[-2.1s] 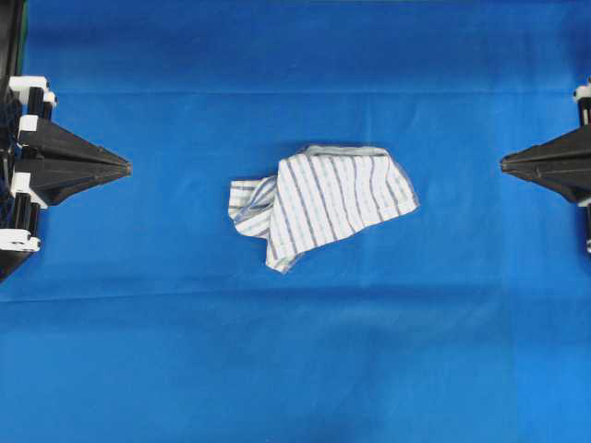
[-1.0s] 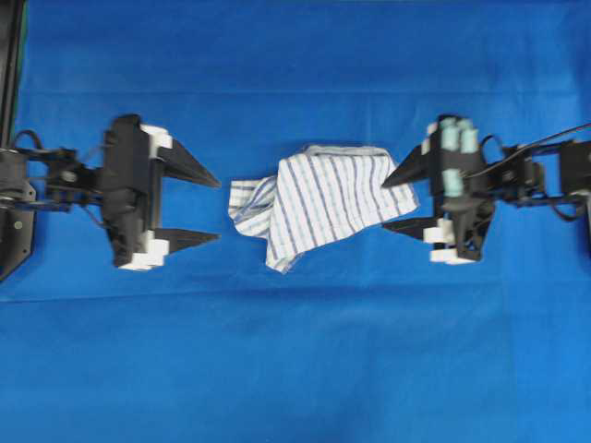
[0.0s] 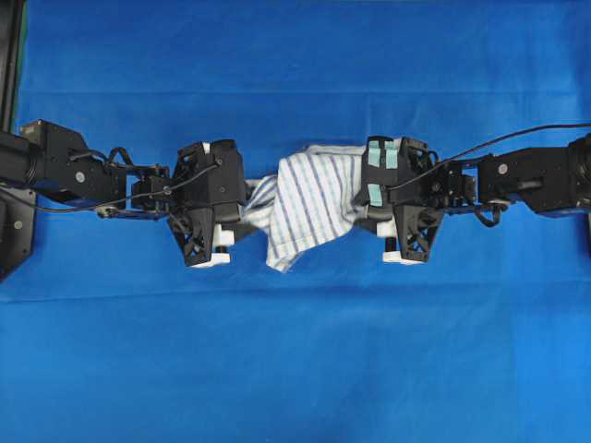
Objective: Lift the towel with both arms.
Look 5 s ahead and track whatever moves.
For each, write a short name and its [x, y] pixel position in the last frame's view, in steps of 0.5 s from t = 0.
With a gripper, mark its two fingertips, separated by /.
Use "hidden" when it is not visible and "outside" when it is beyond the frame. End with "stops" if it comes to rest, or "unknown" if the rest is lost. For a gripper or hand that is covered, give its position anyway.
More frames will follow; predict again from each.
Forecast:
blue-striped white towel: [321, 199] [308, 193] [284, 160] [275, 115] [275, 105] [275, 173] [275, 192] stops
robot's left gripper: [261, 202]/[262, 235] [254, 210]/[254, 216] [235, 161]/[235, 169] [197, 96]/[197, 107] [209, 92]/[209, 105] [214, 67]/[211, 165] [234, 150]/[231, 226] [246, 204]/[242, 266] [250, 221]/[245, 275] [239, 241]/[239, 246] [238, 211]/[238, 217]
robot's right gripper: [352, 231]/[354, 191] [347, 211]/[348, 192] [343, 156]/[345, 132] [370, 81]/[373, 50] [374, 75]/[378, 43] [371, 114]/[381, 21] [353, 186]/[361, 119] [339, 236]/[344, 180] [338, 246]/[341, 193] [339, 229]/[340, 212] [334, 206]/[336, 186]

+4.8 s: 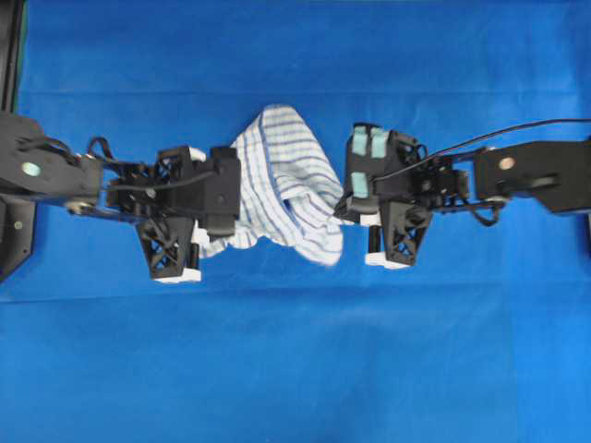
blue-striped white towel: [273, 191] [282, 197] [297, 126] [300, 118] [309, 146] [323, 201] [324, 201] [325, 201] [330, 197] [334, 192] [316, 196]
robot's left gripper: [237, 227]/[237, 233] [231, 170]/[231, 178] [223, 95]/[223, 105] [229, 81]/[229, 92] [230, 29]/[229, 138] [249, 94]/[246, 188] [264, 162]/[261, 236] [272, 204]/[268, 266] [270, 212]/[267, 271] [254, 232]/[254, 238] [250, 213]/[250, 220]
robot's right gripper: [333, 218]/[335, 200] [347, 165]/[350, 141] [393, 80]/[397, 50] [405, 67]/[409, 36] [401, 97]/outside [397, 132]/[410, 47] [379, 204]/[385, 139] [372, 249]/[374, 192] [366, 261]/[366, 208] [366, 245]/[366, 226] [364, 216]/[365, 194]

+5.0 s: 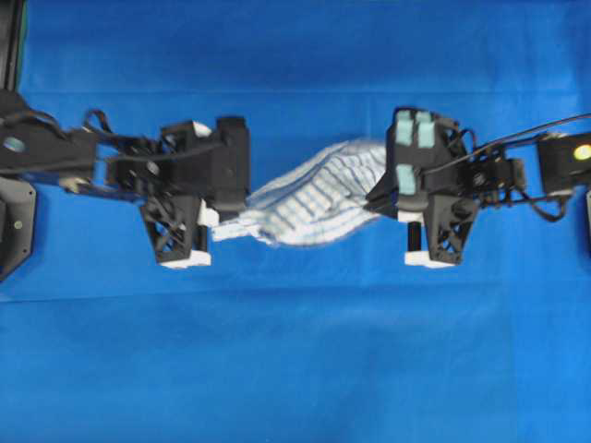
blue-striped white towel: [316, 197] [283, 172] [281, 121] [282, 119] [314, 212] [315, 215] [316, 215] [316, 215] [316, 215] [317, 211] [315, 204]
robot's left gripper: [250, 212]/[250, 219] [226, 143]/[225, 153] [205, 81]/[205, 93] [206, 82]/[206, 94] [211, 40]/[207, 143] [233, 124]/[232, 201] [260, 196]/[254, 262] [273, 226]/[267, 285] [276, 238]/[269, 295] [277, 262]/[276, 274] [271, 254]/[270, 263]
robot's right gripper: [364, 215]/[365, 193] [371, 147]/[374, 119] [385, 85]/[390, 51] [388, 86]/[393, 51] [383, 112]/[399, 14] [383, 181]/[394, 106] [389, 231]/[395, 169] [372, 256]/[374, 201] [363, 266]/[364, 212] [357, 248]/[357, 229] [354, 237]/[355, 216]

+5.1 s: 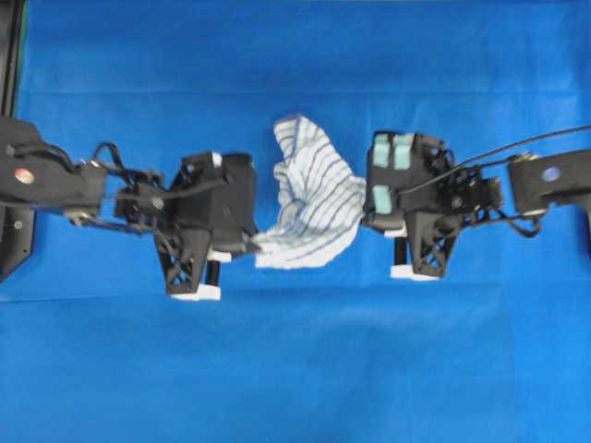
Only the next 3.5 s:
blue-striped white towel: [315, 203] [317, 158] [308, 116] [304, 137] [302, 159] [331, 184] stops
robot's left gripper: [271, 244]/[270, 253] [251, 157]/[251, 168] [218, 65]/[218, 79] [211, 34]/[210, 85] [211, 0]/[209, 109] [219, 47]/[219, 141] [232, 115]/[232, 188] [233, 150]/[234, 212]
robot's right gripper: [357, 229]/[358, 208] [371, 153]/[375, 126] [388, 70]/[395, 36] [396, 63]/[403, 28] [387, 97]/outside [376, 126]/[393, 35] [363, 198]/[372, 128] [361, 226]/[368, 167]

